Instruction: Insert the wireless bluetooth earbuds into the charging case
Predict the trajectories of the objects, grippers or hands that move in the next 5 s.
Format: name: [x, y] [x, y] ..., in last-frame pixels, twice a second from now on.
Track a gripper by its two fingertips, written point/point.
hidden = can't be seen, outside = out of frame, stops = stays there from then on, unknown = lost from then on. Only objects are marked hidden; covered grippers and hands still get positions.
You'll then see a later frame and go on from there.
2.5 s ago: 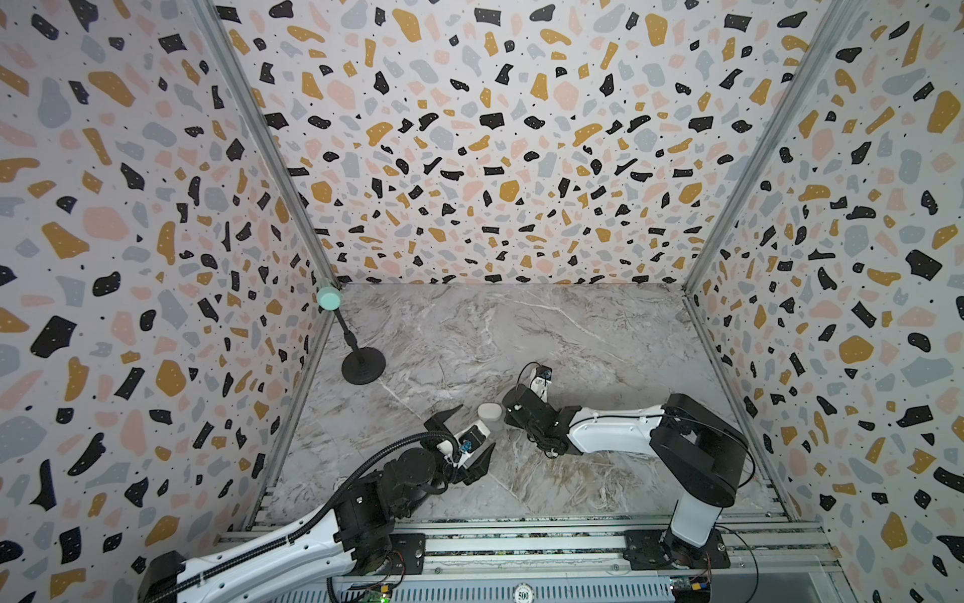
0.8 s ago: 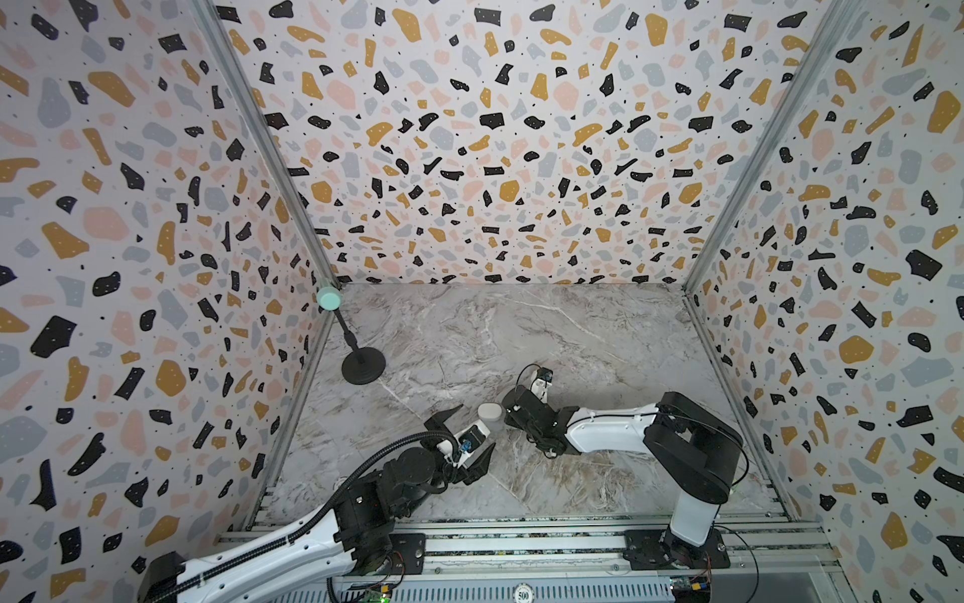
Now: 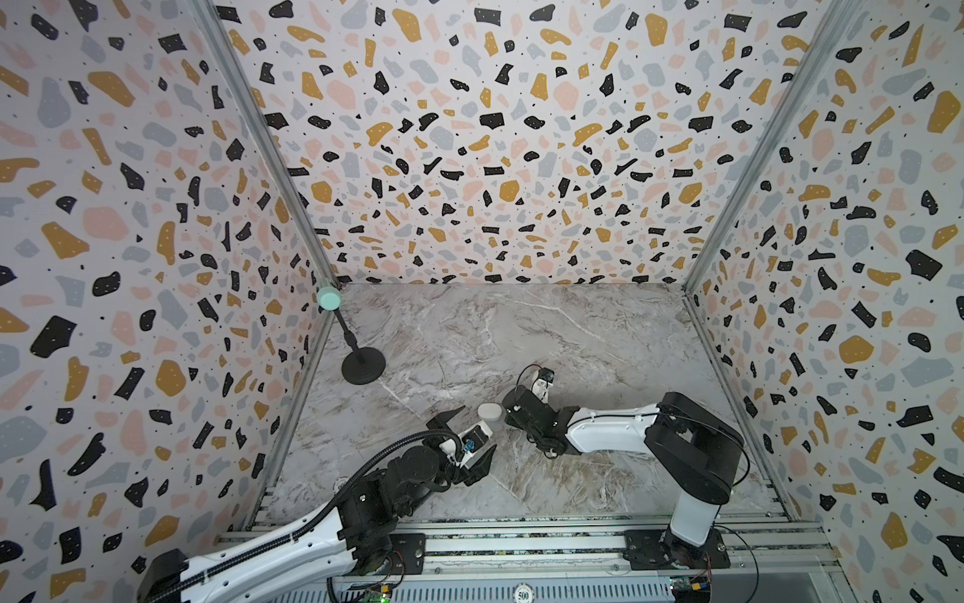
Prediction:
robot's left gripper: [464, 407]/[493, 444] [464, 407]/[494, 444] [464, 407]/[493, 444] [464, 407]/[494, 444] [474, 416]/[500, 456] [480, 420]/[504, 461] stops
robot's right gripper: [515, 403]/[523, 406] [515, 403]/[524, 406] [505, 392]/[531, 401] [514, 373]/[543, 377] [510, 387]/[536, 385] [507, 390]/[532, 386] [506, 391]/[531, 387] [507, 394]/[531, 390] stops

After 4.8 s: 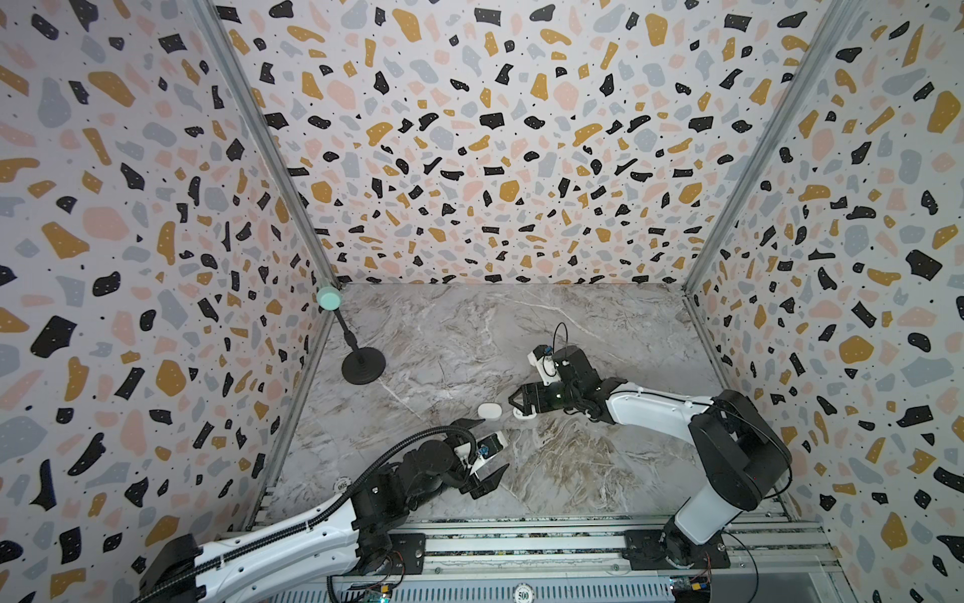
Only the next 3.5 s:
robot's left gripper: [484, 421]/[506, 463] [484, 421]/[506, 463] [427, 389]/[470, 402] [380, 381]/[424, 369] [364, 378]/[406, 367] [361, 380]/[403, 373] stops
robot's right gripper: [509, 401]/[531, 397] [510, 399]/[532, 394] [548, 355]/[580, 350] [616, 352]/[655, 357] [634, 364]/[673, 369] [629, 373]/[667, 376] stops

